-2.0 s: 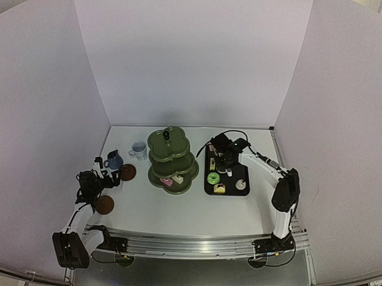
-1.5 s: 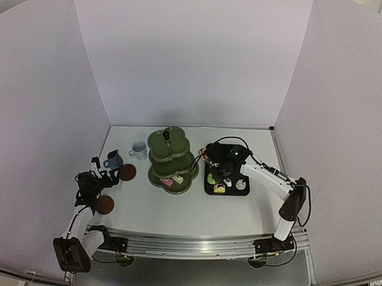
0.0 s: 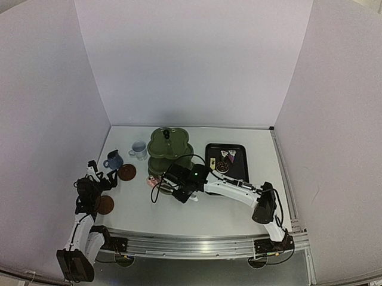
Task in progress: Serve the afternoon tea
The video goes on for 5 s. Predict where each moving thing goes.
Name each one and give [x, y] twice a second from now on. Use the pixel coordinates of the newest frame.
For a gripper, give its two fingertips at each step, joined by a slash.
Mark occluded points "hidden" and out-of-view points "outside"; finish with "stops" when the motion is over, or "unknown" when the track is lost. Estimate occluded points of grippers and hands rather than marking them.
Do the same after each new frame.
metal serving tongs: [173, 191] [173, 187] [173, 187] [171, 185] [169, 184] [167, 182] [169, 183] [171, 183] [174, 184] stops
pink cake piece: [152, 181] [153, 175] [155, 173] [152, 171] [149, 169] [149, 168] [152, 169] [157, 172] [160, 174] stops
left gripper: [113, 172]/[118, 171] [113, 172]/[118, 171] [113, 172]/[118, 171] [114, 172]/[118, 171] [114, 172]/[118, 171] [114, 172]/[118, 171] [116, 171]/[120, 172] [118, 171]/[123, 172] [121, 170]/[126, 171] [125, 170]/[129, 171] [125, 170]/[129, 171]
right gripper: [171, 192]/[174, 188] [171, 188]/[174, 184] [171, 188]/[174, 184] [169, 187]/[173, 183] [168, 186]/[172, 182] [167, 185]/[170, 181] [167, 185]/[171, 181] [169, 185]/[173, 181] [170, 185]/[174, 181] stops

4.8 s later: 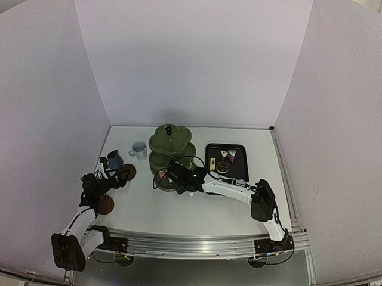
metal serving tongs: [176, 184] [176, 184] [175, 184] [175, 185] [175, 184] [174, 184] [174, 183] [173, 185] [172, 186] [172, 188] [173, 196]
right gripper: [173, 184]/[176, 180] [173, 185]/[176, 180] [172, 185]/[175, 181] [171, 185]/[175, 181] [171, 185]/[176, 180] [170, 185]/[176, 179] [170, 184]/[175, 179] [169, 186]/[175, 180] [169, 187]/[174, 182] [169, 190]/[174, 184] [171, 199]/[176, 193]

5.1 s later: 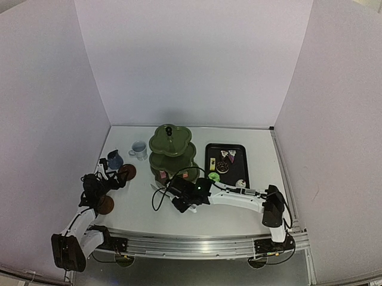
metal serving tongs: [173, 198] [196, 200] [220, 181] [221, 172] [232, 171] [230, 173] [229, 175] [227, 176] [229, 175] [230, 156] [216, 142]
chocolate donut: [222, 167] [222, 167] hidden hidden [222, 167] [222, 167] [221, 166] [220, 165] [221, 166] [217, 147] [202, 132]
right gripper: [172, 201]/[176, 195] [195, 203]/[199, 197] [216, 182]/[223, 179] [217, 173]/[224, 170] [229, 173]/[236, 169] [227, 175]/[235, 171] [226, 176]/[233, 172] [225, 177]/[231, 173] [226, 175]/[232, 172] [229, 158]/[234, 154] [216, 145]/[220, 141]

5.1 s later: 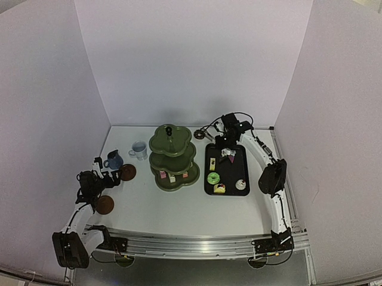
metal serving tongs: [214, 145] [208, 149] [202, 154] [197, 157] [197, 156] [197, 154] [198, 153] [208, 150] [224, 154] [231, 170] [231, 179]
right gripper: [214, 148]/[218, 144] [208, 153]/[212, 148] [202, 158]/[205, 153] [198, 161]/[201, 155] [197, 160]/[201, 154] [196, 158]/[201, 152] [198, 157]/[202, 151] [206, 153]/[212, 148] [222, 157]/[228, 152] [229, 174]/[235, 169] [230, 183]/[235, 177]

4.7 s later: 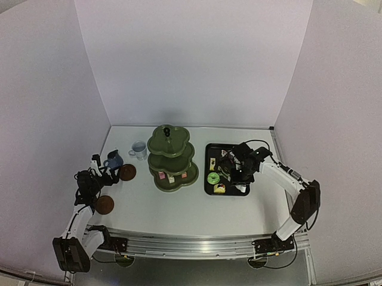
metal serving tongs: [232, 178] [230, 180] [228, 181] [227, 182] [228, 174] [229, 167] [221, 154] [211, 153] [205, 157] stops
green donut: [213, 178] [213, 178] [213, 178] [213, 177] [213, 166] [213, 154] [204, 139] [194, 138] [188, 145] [185, 147] [183, 149]
right gripper: [230, 182]/[236, 176] [229, 183]/[234, 177] [228, 184]/[233, 178] [227, 185]/[231, 179] [228, 177]/[232, 172] [229, 170]/[233, 165] [220, 158]/[225, 153] [211, 156]/[215, 151] [205, 160]/[210, 155] stops

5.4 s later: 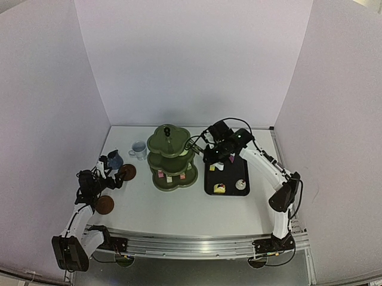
metal serving tongs: [204, 154] [211, 149] [229, 157] [235, 165] [235, 166] [238, 166] [235, 161] [226, 153] [215, 141] [206, 137] [203, 144]
purple cake slice: [232, 156] [232, 156] [232, 156] [232, 156] [232, 156] hidden hidden [205, 132] [193, 126] [184, 122] hidden
left gripper: [121, 173]/[125, 173] [121, 173]/[125, 173] [121, 173]/[125, 173] [121, 173]/[125, 173] [121, 173]/[125, 173] [121, 173]/[125, 173] [121, 172]/[125, 172] [121, 170]/[125, 170] [125, 175]/[130, 176] [129, 179]/[134, 180] [130, 180]/[135, 181]
right gripper: [203, 159]/[208, 152] [210, 153]/[216, 147] [227, 160]/[233, 156] [232, 167]/[239, 163] [232, 168]/[239, 164] [235, 167]/[240, 164] [233, 163]/[238, 160] [224, 156]/[229, 152] [218, 145]/[221, 141] [211, 142]/[213, 137] [205, 147]/[207, 142]

